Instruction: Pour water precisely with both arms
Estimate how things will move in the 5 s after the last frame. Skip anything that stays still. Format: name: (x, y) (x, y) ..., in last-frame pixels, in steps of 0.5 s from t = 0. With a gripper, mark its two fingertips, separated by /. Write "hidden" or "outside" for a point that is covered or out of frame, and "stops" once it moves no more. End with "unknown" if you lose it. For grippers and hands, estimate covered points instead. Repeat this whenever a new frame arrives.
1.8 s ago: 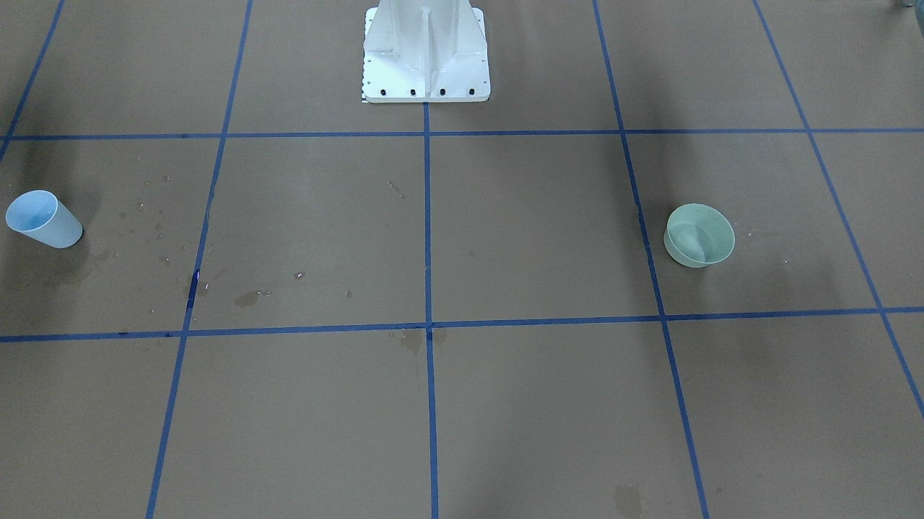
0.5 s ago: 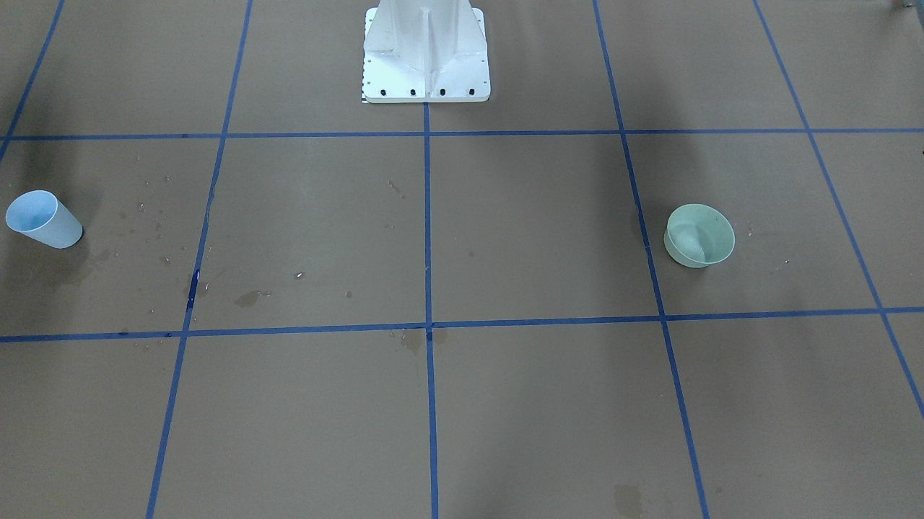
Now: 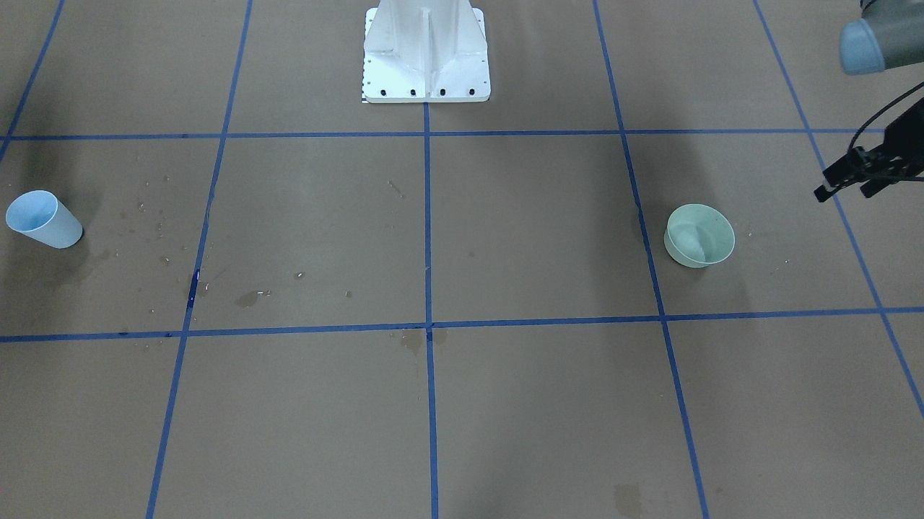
pale green bowl: (699, 235) (699, 235) (699, 235) (699, 235) (699, 235) (664, 228) (625, 221) (532, 231) (427, 247) (423, 254) (420, 258)
robot's left gripper: (866, 193)/(823, 195) (781, 218)/(741, 223) (751, 222)/(711, 227) (739, 227)/(709, 231) (725, 229)/(707, 231) (711, 224)/(710, 224) (668, 212)/(666, 212) (539, 222)/(538, 222) (459, 238)/(458, 239) (450, 248)/(448, 248) (468, 240)/(437, 250)

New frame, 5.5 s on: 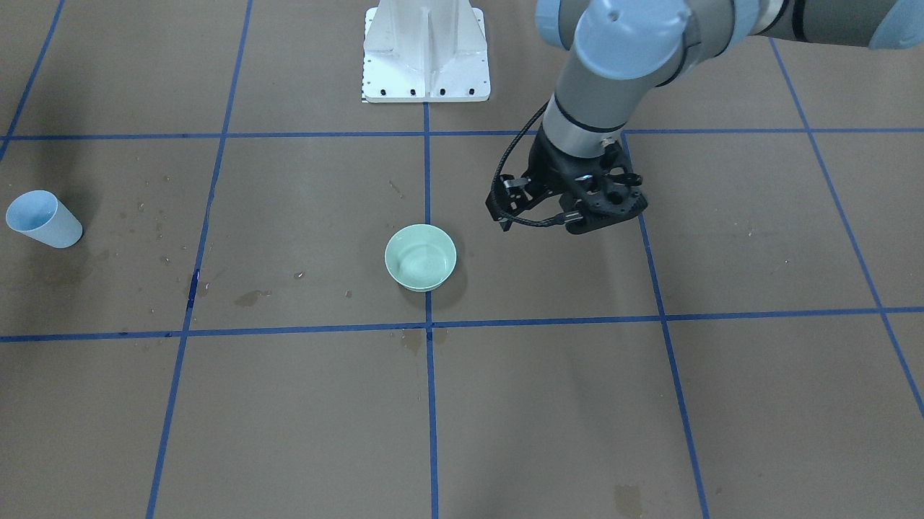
robot's left gripper: (557, 210)/(502, 226) (607, 197)/(549, 212) (618, 193)/(560, 207) (617, 192)/(560, 208) (616, 192)/(559, 207) (617, 194)/(559, 209) (618, 194)/(561, 209) (626, 195)/(570, 211) stops
robot's right gripper: outside outside outside outside (19, 161)/outside (49, 171)/outside (80, 180)/(27, 163) (76, 196)/(23, 179) (68, 209)/(15, 192) (73, 216)/(20, 201) (71, 218)/(18, 203)

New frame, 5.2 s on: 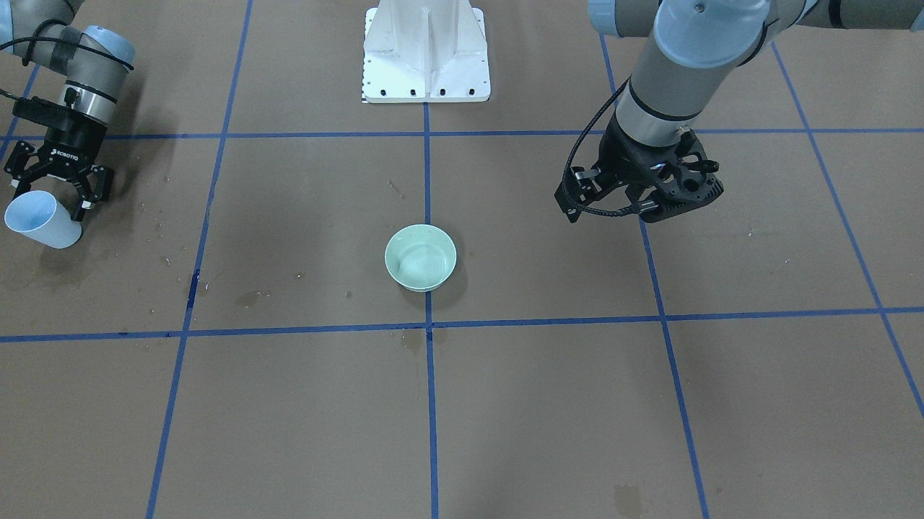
light blue cup: (43, 219) (43, 219) (43, 219) (42, 219) (40, 219) (35, 221) (30, 223) (20, 232) (50, 242) (152, 253) (239, 248)
robot's left gripper: (628, 199)/(573, 216) (628, 199)/(573, 216) (628, 199)/(573, 216) (628, 198)/(573, 215) (629, 198)/(574, 215) (628, 198)/(573, 215) (628, 198)/(572, 215) (628, 197)/(573, 213) (631, 198)/(576, 215) (637, 201)/(582, 219) (654, 209)/(599, 229)
robot's right gripper: (72, 219)/(18, 203) (79, 221)/(26, 205) (71, 224)/(18, 207) (66, 228)/(12, 210) (63, 234)/(9, 215) (61, 243)/(8, 223) (49, 246)/(8, 231) (34, 252)/outside (68, 268)/(14, 267) (180, 281)/(125, 291) (274, 258)/(228, 280)

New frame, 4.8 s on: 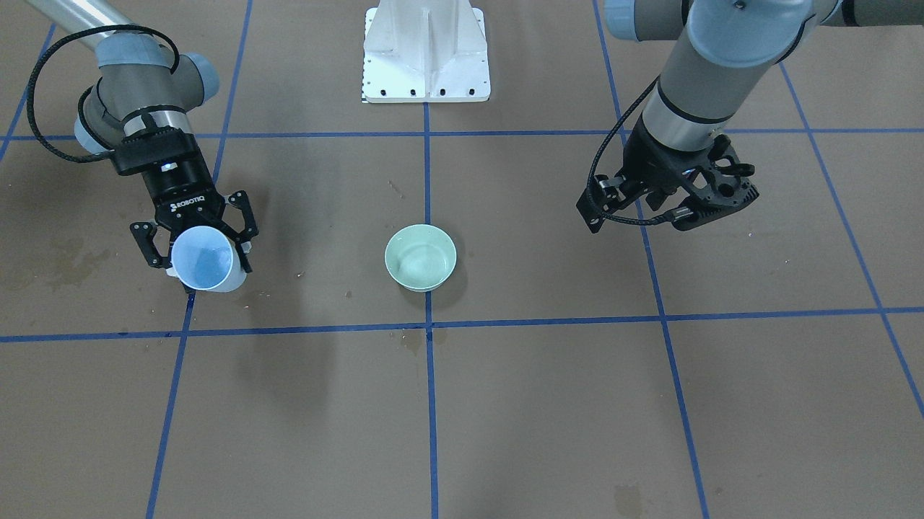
light blue cup: (208, 259) (277, 233) (334, 215) (370, 213) (390, 213) (390, 214) (390, 216) (391, 222) stops
robot's left gripper: (648, 206)/(593, 225) (666, 212)/(609, 231) (739, 224)/(677, 235) (763, 226)/(702, 236) (769, 226)/(707, 236) (771, 226)/(710, 236) (773, 228)/(714, 238) stops
robot's right gripper: (243, 270)/(192, 288) (309, 240)/(269, 266) (365, 211)/(333, 238) (390, 210)/(360, 235) (408, 213)/(381, 237) (400, 211)/(373, 236) (398, 209)/(370, 234) (398, 215)/(371, 239) (398, 222)/(372, 246) (399, 217)/(374, 241) (397, 214)/(375, 238)

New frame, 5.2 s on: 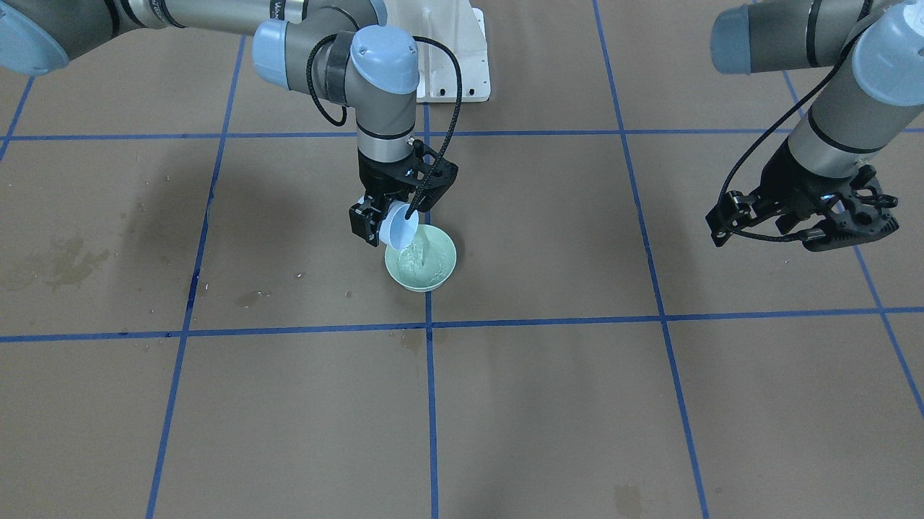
light blue cup: (393, 223) (389, 218) (395, 217) (402, 216) (337, 219) (209, 221) (63, 226) (33, 238) (11, 249) (4, 254) (3, 250)
robot's left gripper: (777, 229)/(717, 240) (777, 229)/(717, 239) (777, 228)/(718, 239) (777, 228)/(718, 239) (777, 227)/(717, 238) (774, 222)/(715, 233) (771, 213)/(711, 223) stops
robot's right gripper: (394, 213)/(371, 238) (389, 210)/(368, 235) (398, 208)/(377, 232) (411, 214)/(385, 237) (387, 215)/(350, 235) (241, 232)/(188, 238) (73, 252)/(19, 238) (23, 273)/outside (21, 276)/outside (1, 278)/outside outside

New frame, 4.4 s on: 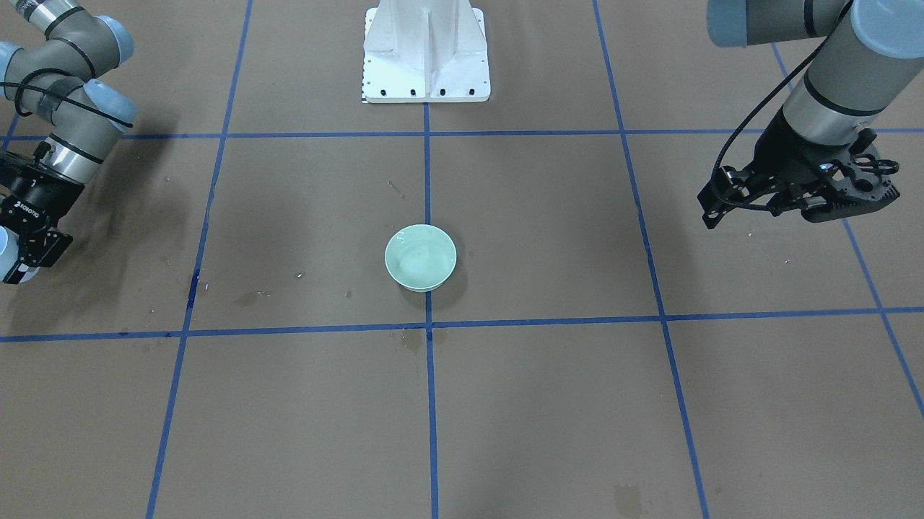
robot's right gripper: (8, 279)/outside outside outside outside outside outside outside outside outside outside outside

